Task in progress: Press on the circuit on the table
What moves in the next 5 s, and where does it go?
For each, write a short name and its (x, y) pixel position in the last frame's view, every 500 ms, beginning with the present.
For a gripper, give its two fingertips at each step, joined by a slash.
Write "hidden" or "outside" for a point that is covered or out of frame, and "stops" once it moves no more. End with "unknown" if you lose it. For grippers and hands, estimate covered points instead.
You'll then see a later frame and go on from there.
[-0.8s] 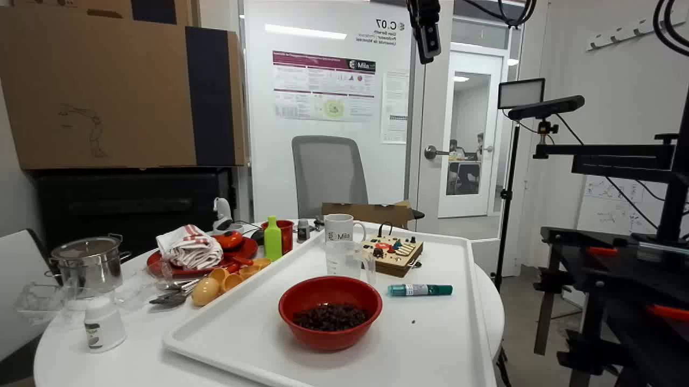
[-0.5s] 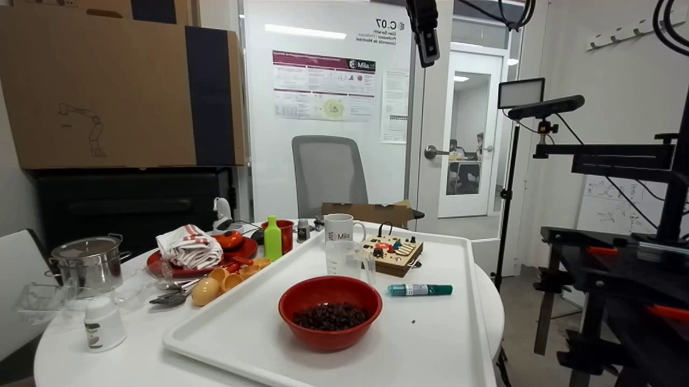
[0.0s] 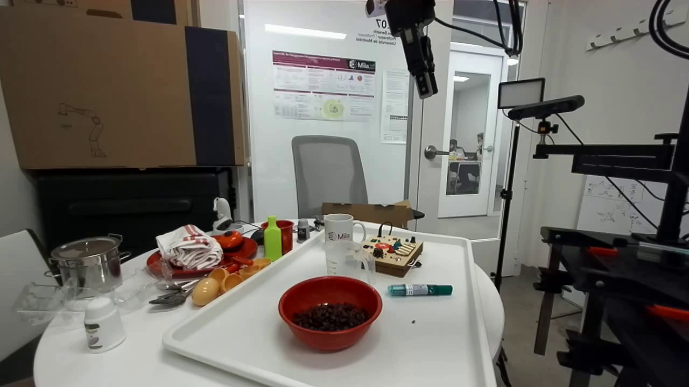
gripper: (433, 95)/(427, 98) (427, 101)/(417, 107) (420, 115)/(404, 123) (416, 154)/(390, 161) (410, 181)/(392, 181) (409, 182)/(392, 183) (399, 190)/(380, 193) (408, 199)/(392, 203) (404, 206)/(400, 207) (396, 214)/(396, 214) (395, 218)/(395, 218)

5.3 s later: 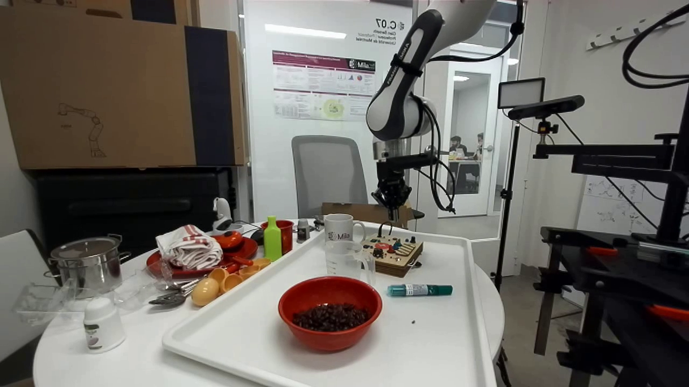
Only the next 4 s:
gripper: (395, 221)/(395, 221) (398, 226)/(398, 227) (400, 231)/(400, 231) (397, 232)/(397, 232) (397, 236)/(397, 236) (397, 237)/(397, 237) (398, 238)/(397, 238) (397, 238)/(397, 238) (387, 210)/(387, 210)

